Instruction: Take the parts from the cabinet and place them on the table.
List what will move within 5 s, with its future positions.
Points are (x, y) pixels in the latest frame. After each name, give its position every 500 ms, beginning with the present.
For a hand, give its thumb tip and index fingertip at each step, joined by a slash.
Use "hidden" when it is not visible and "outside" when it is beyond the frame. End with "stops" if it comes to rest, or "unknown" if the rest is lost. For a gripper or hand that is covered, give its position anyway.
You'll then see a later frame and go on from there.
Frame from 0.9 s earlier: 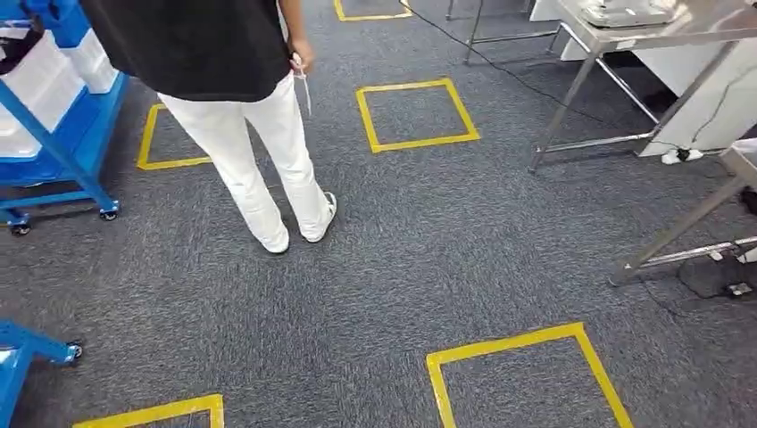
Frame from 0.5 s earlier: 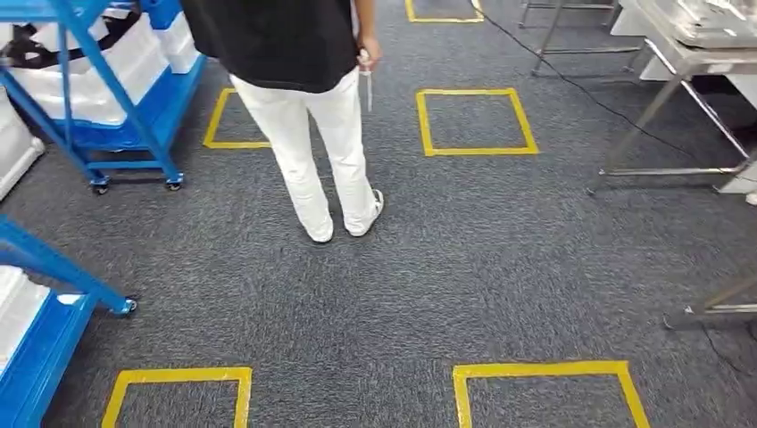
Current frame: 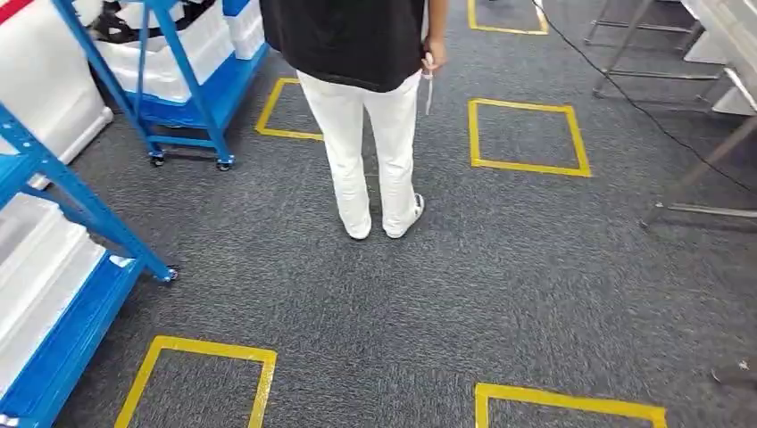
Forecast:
human hand on the right: (436, 66)/(427, 71) (507, 80)/(496, 85) (577, 93)/(564, 99) (645, 116)/(630, 122) (720, 158)/(706, 162) outside outside outside outside outside outside

